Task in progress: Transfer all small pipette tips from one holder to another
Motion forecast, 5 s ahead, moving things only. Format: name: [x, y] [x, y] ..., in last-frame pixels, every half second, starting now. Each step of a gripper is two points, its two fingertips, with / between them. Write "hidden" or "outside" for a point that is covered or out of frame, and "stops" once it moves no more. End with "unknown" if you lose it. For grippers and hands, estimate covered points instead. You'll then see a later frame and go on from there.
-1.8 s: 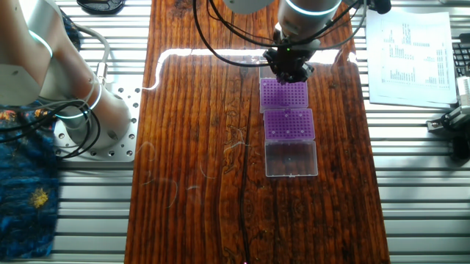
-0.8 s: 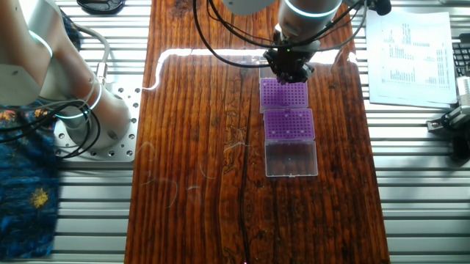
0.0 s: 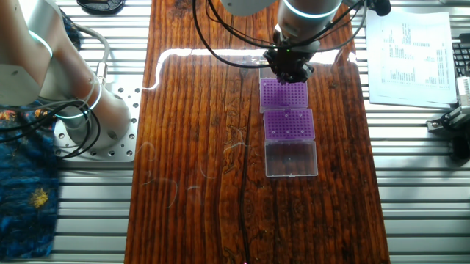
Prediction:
gripper: [282, 82]/[283, 83] [282, 82]/[283, 83] [282, 82]/[283, 83] [283, 82]/[283, 83] [282, 81]/[283, 82] [283, 82]/[283, 82] [282, 83]/[283, 83] [282, 84]/[283, 84] [280, 82]/[286, 86] [282, 87]/[288, 91] [285, 103]/[292, 106]

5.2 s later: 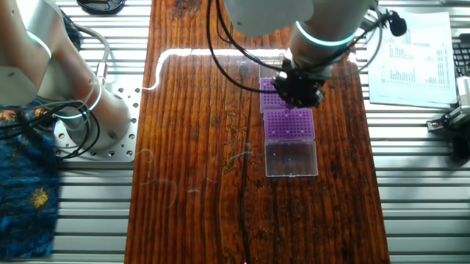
clear pipette tip: [286, 116] [286, 116] [286, 116] [286, 116] [286, 116] [286, 116] [286, 116] [289, 113] [294, 107] [299, 101] [298, 93]
gripper: [289, 108]/[293, 109] [289, 111]/[296, 114] [286, 114]/[293, 117] [284, 115]/[291, 118] [284, 115]/[291, 118] [284, 115]/[291, 118] [287, 116]/[288, 117] [288, 114]/[288, 115] [288, 109]/[289, 110] [297, 102]/[298, 102] [297, 94]/[298, 94]

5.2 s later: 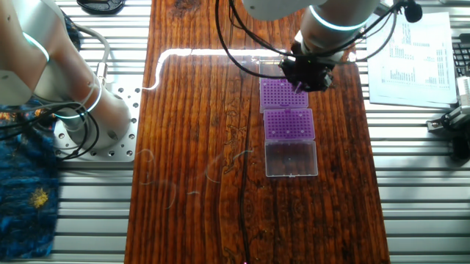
clear pipette tip: [297, 89] [291, 86] [284, 88] [282, 86] [279, 87] [277, 89] [276, 90] [275, 91] stops
gripper: [296, 90]/[297, 90] [290, 88]/[290, 89] [285, 89]/[285, 90] [281, 88]/[282, 89] [279, 89]/[279, 90] [277, 90]/[278, 90] [276, 91]/[277, 91] [275, 92]/[276, 92] [274, 92]/[274, 92] [274, 93]/[275, 93] [275, 89]/[280, 93]

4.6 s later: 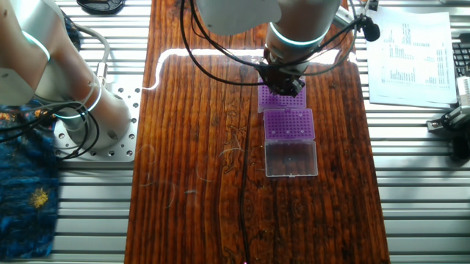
gripper: [274, 93]/[275, 93] [276, 88]/[282, 92] [290, 89]/[296, 93] [303, 103]/[310, 107] [300, 109]/[307, 113] [297, 113]/[304, 117] [297, 114]/[304, 117] [297, 114]/[304, 117] [297, 114]/[303, 117] stops

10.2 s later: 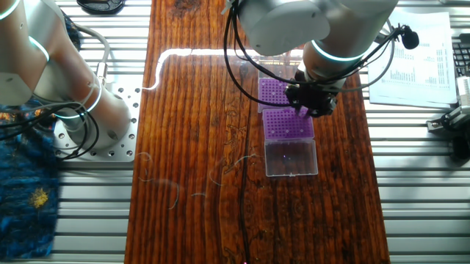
clear pipette tip: [300, 114] [300, 114] [301, 114] [301, 114] [301, 113] [302, 109] [304, 105] [305, 91] [306, 78] stops
gripper: [299, 113]/[306, 117] [299, 113]/[306, 117] [299, 113]/[306, 117] [299, 113]/[306, 117] [299, 113]/[306, 117] [302, 106]/[303, 106] [304, 104]/[305, 104] [305, 90]/[306, 91] [305, 79]/[306, 80] stops

